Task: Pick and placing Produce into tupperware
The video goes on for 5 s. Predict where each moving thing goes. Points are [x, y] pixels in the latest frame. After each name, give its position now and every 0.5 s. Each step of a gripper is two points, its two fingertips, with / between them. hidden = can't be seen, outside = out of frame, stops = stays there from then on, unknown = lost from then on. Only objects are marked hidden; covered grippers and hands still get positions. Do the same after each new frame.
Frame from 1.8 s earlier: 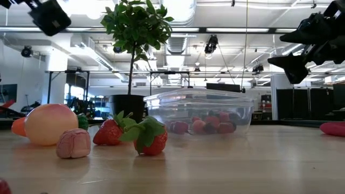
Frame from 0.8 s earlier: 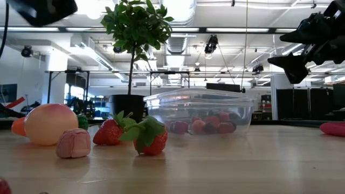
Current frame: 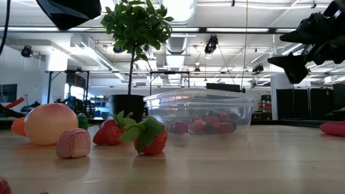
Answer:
small red cherry: [1, 190] [1, 190] [1, 190] [1, 190] [1, 190] [1, 190] [4, 186] [12, 175] [52, 144] [185, 52] hidden
robot's left gripper: [92, 3]/outside [55, 4]/outside [52, 61]/outside outside outside outside outside outside [83, 128]/[117, 112] [193, 53]/[201, 49] [182, 74]/[199, 68]

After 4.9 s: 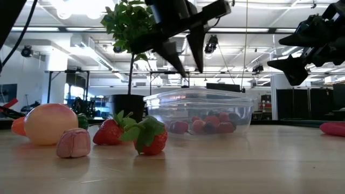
small red strawberry: hidden hidden hidden hidden hidden hidden hidden [150, 38] [162, 65] [181, 111] [187, 120]
robot's left gripper: [187, 72]/[201, 67] [159, 49]/[179, 37] [53, 35]/[72, 29] outside outside outside outside [99, 18]/[112, 4] [181, 61]/[189, 55] [178, 79]/[194, 68] [67, 61]/[74, 56]

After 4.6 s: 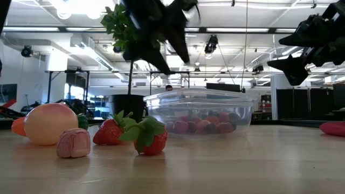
orange toy carrot: [49, 126] [49, 126] [49, 126] [49, 126] [51, 126] [55, 126] [131, 47] [194, 71] [207, 92] [208, 104] [209, 114]
robot's left gripper: [173, 69]/[188, 57] [48, 62]/[56, 60] [58, 73]/[48, 72] [54, 101]/[43, 105] [45, 121]/[33, 128] [56, 125]/[48, 130] [121, 51]/[122, 45] [193, 68]/[201, 63] [169, 61]/[182, 48] [77, 49]/[66, 34] [54, 83]/[53, 82]

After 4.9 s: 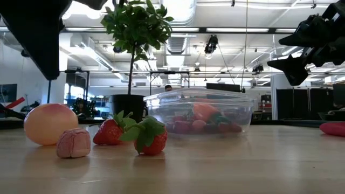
small red strawberry: [182, 120] [182, 120] [182, 120] [182, 120] [177, 120] [174, 121] stops
toy peach: [51, 124] [49, 125] [46, 126] [121, 63] [190, 65] [187, 97] [185, 116] stops
robot's left gripper: [54, 77]/[54, 74] [61, 108]/[64, 111] [49, 130]/[51, 136] [119, 68]/[131, 58] [187, 63]/[199, 53] [174, 69]/[195, 52] [135, 80]/[142, 72] [135, 91]/[136, 92] [135, 102]/[133, 105] [137, 122]/[139, 129] [131, 124]/[132, 129]

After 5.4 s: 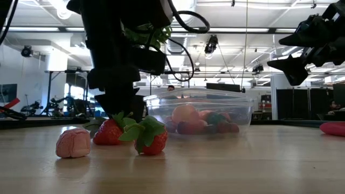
red strawberry: hidden [182, 47] [167, 92] [160, 114] stops
strawberry with dark leaves: [100, 128] [100, 128] [100, 128] [100, 128] [100, 128] [100, 128] [99, 127] [122, 107] [148, 95] [182, 112] [202, 122]
robot's left gripper: [131, 129]/[131, 133] [180, 48]/[184, 44] [173, 83]/[187, 81] [115, 93]/[103, 93] [74, 118]/[103, 116] [87, 125]/[119, 122] [95, 135]/[119, 133] [103, 130]/[118, 129] [163, 74]/[175, 67] [195, 73]/[212, 62] [134, 63]/[163, 43]

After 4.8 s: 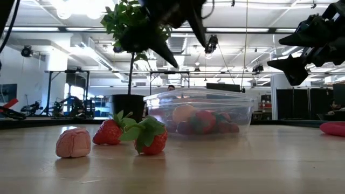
strawberry with light green leaves: [112, 131] [112, 131] [112, 131] [117, 123] [144, 80] [171, 66] [199, 93] [219, 113] stops
robot's left gripper: [180, 62]/[204, 43] [117, 64]/[132, 44] [115, 111]/[117, 117] [116, 127]/[124, 134] [122, 132]/[127, 135] [181, 45]/[189, 39] [186, 66]/[205, 52] [115, 54]/[148, 23] [121, 90]/[165, 60] [132, 126]/[175, 107] [134, 145]/[176, 133]

